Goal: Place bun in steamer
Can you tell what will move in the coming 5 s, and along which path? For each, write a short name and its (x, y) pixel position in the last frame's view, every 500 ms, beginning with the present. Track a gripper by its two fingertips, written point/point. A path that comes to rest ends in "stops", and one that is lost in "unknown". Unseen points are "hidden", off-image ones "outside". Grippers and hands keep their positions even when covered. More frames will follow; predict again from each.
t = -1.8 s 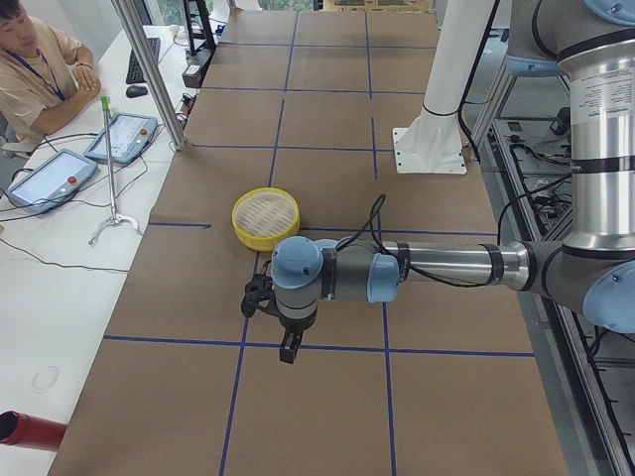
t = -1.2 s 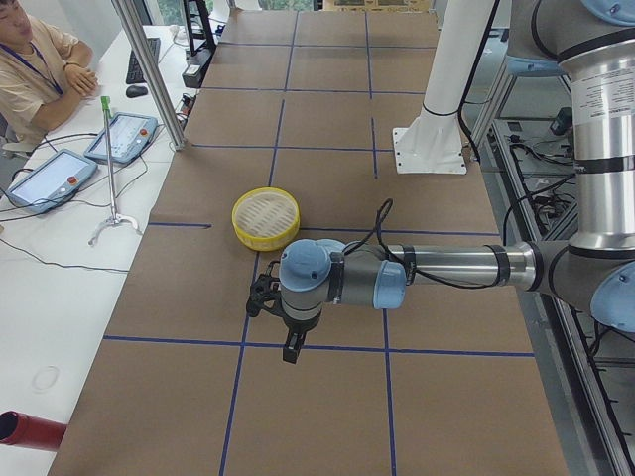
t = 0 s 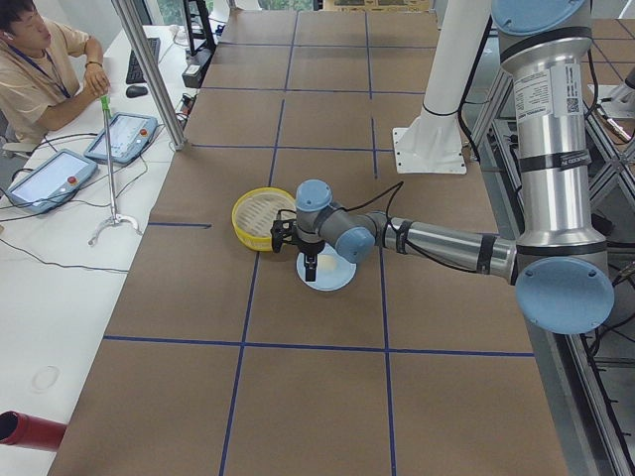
white bun: (326, 263) (326, 263) (326, 263) (326, 263) (326, 263) (326, 261) (326, 257) (323, 251) (303, 231) (283, 211) (275, 206)
robot's left gripper: (310, 280)/(310, 254) (318, 275)/(320, 252) (321, 270)/(324, 249) (320, 272)/(323, 253) (322, 273)/(325, 254) (326, 276)/(328, 259) (326, 274)/(328, 261) (325, 257)/(326, 251) (303, 220)/(304, 214) (279, 207)/(279, 202) (277, 220)/(278, 214)

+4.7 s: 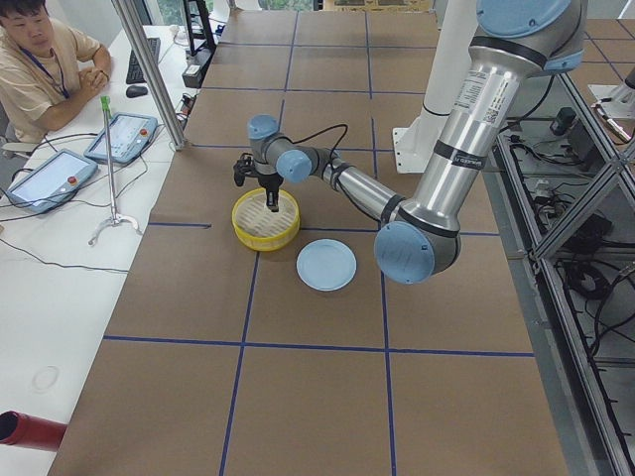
robot's left gripper: (276, 213)/(277, 207) (278, 222)/(279, 216) (279, 223)/(280, 216) (279, 223)/(280, 213) (273, 219)/(276, 199) (260, 231)/(267, 209) (251, 296)/(265, 269) (262, 361)/(276, 326) (277, 370)/(290, 334) (288, 373)/(300, 337) (289, 366)/(302, 330)

